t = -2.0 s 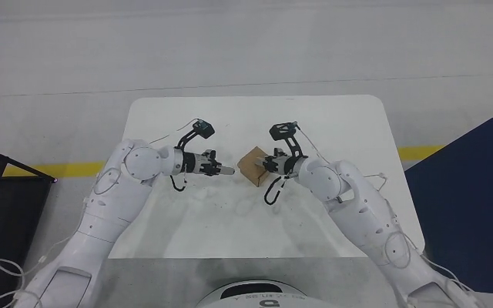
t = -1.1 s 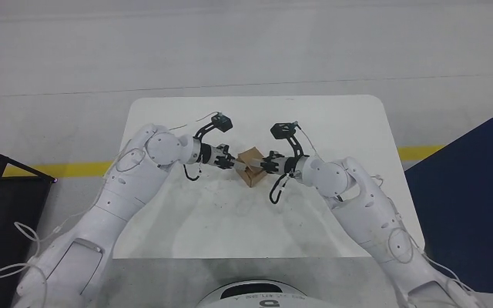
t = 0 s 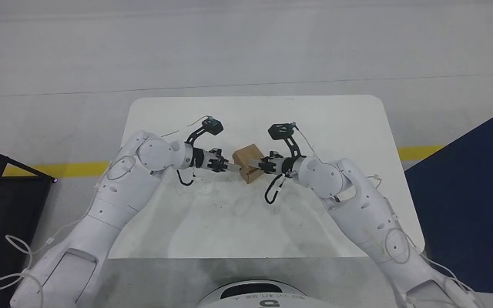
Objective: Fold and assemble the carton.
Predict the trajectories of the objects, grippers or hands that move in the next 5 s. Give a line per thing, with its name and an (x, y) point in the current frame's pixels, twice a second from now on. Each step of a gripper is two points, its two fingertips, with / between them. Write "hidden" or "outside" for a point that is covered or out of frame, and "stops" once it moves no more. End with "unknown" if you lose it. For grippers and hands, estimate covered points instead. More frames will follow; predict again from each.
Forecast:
robot's left gripper: (219, 156)/(241, 171) (213, 157)/(236, 169) (217, 154)/(241, 164) (217, 155)/(242, 163) (217, 155)/(241, 162) (216, 154)/(240, 159) (217, 154)/(241, 158) (218, 154)/(242, 157) (219, 155)/(242, 158) (214, 155)/(238, 156) (216, 147)/(240, 148)
robot's right gripper: (246, 162)/(270, 158) (246, 161)/(270, 157) (246, 161)/(270, 157) (245, 161)/(268, 157) (247, 154)/(271, 152) (249, 153)/(271, 151) stops

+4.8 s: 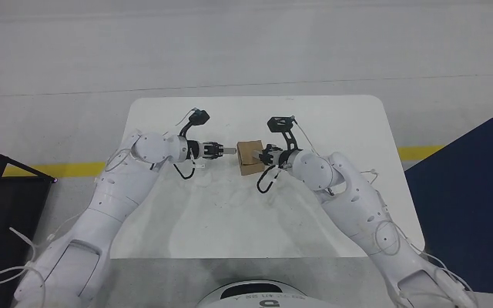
robot's left gripper: (214, 150)/(237, 151) (218, 148)/(242, 150) (216, 151)/(242, 154) (216, 150)/(242, 155) (215, 133)/(236, 137) (213, 130)/(227, 136) (222, 126)/(234, 133) (245, 124)/(252, 130) (247, 129)/(254, 133) (243, 129)/(252, 132) (246, 138)/(253, 141)
robot's right gripper: (250, 153)/(267, 151) (251, 152)/(267, 151) (251, 152)/(267, 150) (248, 149)/(276, 147) (256, 143)/(264, 142) (255, 148)/(255, 148) (254, 148)/(255, 148) (261, 175)/(261, 174) (260, 171)/(260, 171) (259, 167)/(259, 167) (282, 165)/(282, 165)

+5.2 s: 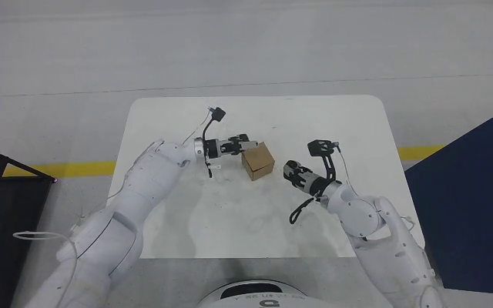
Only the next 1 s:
small brown cardboard carton: (258, 161) (267, 167) (267, 167)
robot's left gripper: (248, 141)/(255, 145) (225, 116)/(230, 121) (202, 83)/(214, 97)
robot's right gripper: (283, 166)/(283, 166) (304, 152)/(308, 152) (298, 153)/(328, 154)

